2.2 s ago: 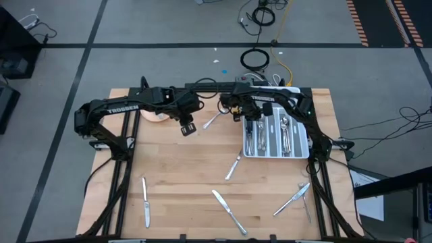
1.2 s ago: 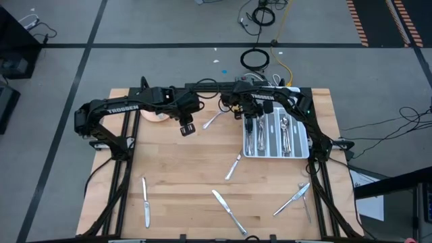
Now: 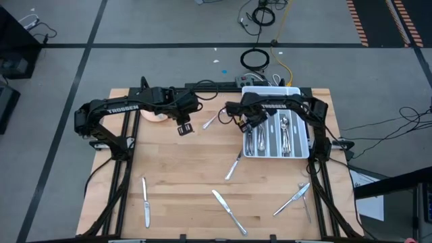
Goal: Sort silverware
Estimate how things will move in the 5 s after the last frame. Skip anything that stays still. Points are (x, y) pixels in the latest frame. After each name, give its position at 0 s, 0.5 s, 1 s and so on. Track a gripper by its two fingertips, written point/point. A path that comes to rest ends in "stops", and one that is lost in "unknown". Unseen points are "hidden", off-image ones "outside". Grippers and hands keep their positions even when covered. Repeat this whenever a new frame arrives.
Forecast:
robot's left gripper: (186, 114)/(188, 118) (187, 114)/(188, 118) (188, 113)/(190, 117) (188, 113)/(190, 117) (190, 113)/(191, 117) (190, 113)/(191, 117) (193, 111)/(194, 115) (193, 111)/(195, 115) (193, 111)/(195, 115) (193, 111)/(195, 115) (193, 108)/(194, 111)
robot's right gripper: (260, 122)/(262, 121) (259, 126)/(259, 126) (260, 120)/(264, 117) (259, 124)/(265, 122) (262, 125)/(262, 125) (261, 121)/(261, 121) (272, 123)/(272, 123) (265, 127)/(265, 127) (264, 126)/(264, 126) (255, 126)/(262, 124) (246, 106)/(254, 103)

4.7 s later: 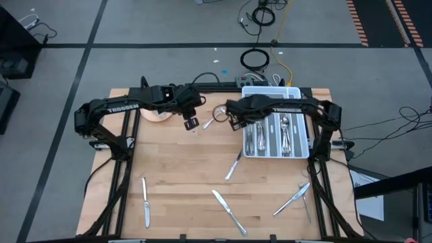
silver fork: (215, 116) (215, 116) (215, 116) (215, 116) (215, 116) (215, 116) (216, 122) (216, 122) (216, 122) (215, 124) (223, 123)
robot's left gripper: (193, 107)/(195, 111) (196, 110)/(198, 112) (210, 114)/(212, 116) (211, 112)/(215, 116) (211, 115)/(215, 120) (212, 119)/(212, 119) (222, 116)/(222, 116) (215, 114)/(217, 116) (214, 121)/(217, 124) (212, 128)/(213, 129) (218, 123)/(218, 124)
robot's right gripper: (246, 122)/(252, 119) (258, 101)/(265, 98) (272, 105)/(278, 101) (270, 114)/(276, 109) (270, 114)/(276, 109) (270, 114)/(276, 108) (281, 104)/(288, 100) (281, 116)/(288, 110) (278, 120)/(285, 115) (278, 120)/(285, 115) (285, 115)/(292, 111)

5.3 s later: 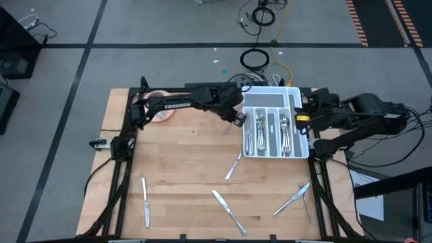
silver fork: (235, 118) (256, 108) (263, 120) (261, 129) stops
robot's left gripper: (233, 119)/(233, 119) (258, 112)/(258, 112) (266, 126)/(266, 126) (262, 132)/(262, 132) (261, 131)/(261, 131) (260, 132)/(264, 130) (261, 133)/(266, 130) (265, 137)/(269, 134) (254, 136)/(254, 137) (225, 116)/(223, 121) (219, 116)/(219, 121)
robot's right gripper: (294, 109)/(301, 106) (295, 108)/(302, 104) (295, 108)/(302, 104) (294, 109)/(301, 105) (294, 109)/(301, 105) (293, 109)/(300, 105) (293, 108)/(300, 105) (293, 109)/(300, 105) (285, 150)/(288, 143) (297, 179)/(298, 172) (295, 199)/(293, 189)

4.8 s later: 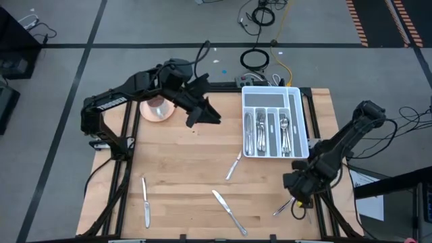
silver table knife: (293, 198) (293, 198) (293, 198) hidden hidden hidden (263, 120) (258, 123) (252, 127) (249, 132) (248, 132)
robot's left gripper: (220, 118)/(220, 122) (219, 115)/(219, 120) (219, 114)/(219, 119) (218, 115)/(219, 120) (212, 118)/(213, 124) (206, 119)/(207, 125) (198, 110)/(200, 117) (197, 106)/(199, 112) stops
robot's right gripper: (295, 194)/(295, 186) (293, 203)/(290, 192) (292, 203)/(290, 197) (290, 203)/(290, 202) (278, 200)/(278, 200) (259, 163)/(259, 163) (261, 127)/(261, 127) (254, 120)/(254, 120) (251, 129)/(251, 129) (250, 134)/(250, 134) (251, 134)/(249, 134)

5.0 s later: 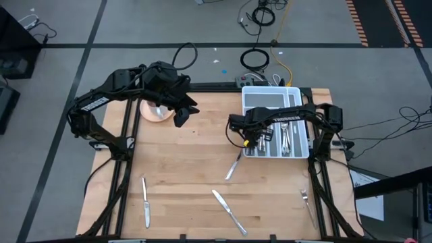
robot's left gripper: (196, 104)/(199, 111) (196, 103)/(199, 110) (194, 92)/(198, 99) (197, 89)/(201, 95) (198, 89)/(201, 96) (198, 88)/(201, 96) (199, 87)/(203, 94) stops
robot's right gripper: (251, 134)/(249, 134) (250, 132)/(246, 129) (251, 119)/(251, 113) (281, 162)/(285, 157) (288, 199)/(294, 196) (306, 207)/(312, 204) (318, 207)/(318, 201) (310, 203)/(309, 197) (309, 209)/(307, 203) stops

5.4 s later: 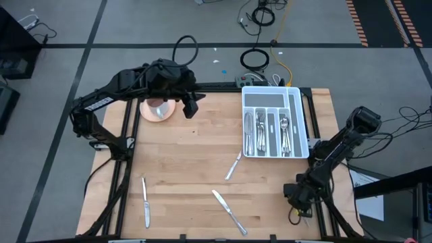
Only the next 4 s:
silver fork: (302, 207) (294, 204) (286, 202) hidden hidden hidden hidden (268, 188) (260, 157)
robot's right gripper: (301, 207)/(301, 201) (282, 196)/(283, 191) (268, 183)/(271, 180) (270, 182)/(273, 178) (281, 198)/(286, 194) (281, 201)/(285, 196) (280, 203)/(280, 203) (268, 191)/(268, 191) (259, 149)/(259, 149)

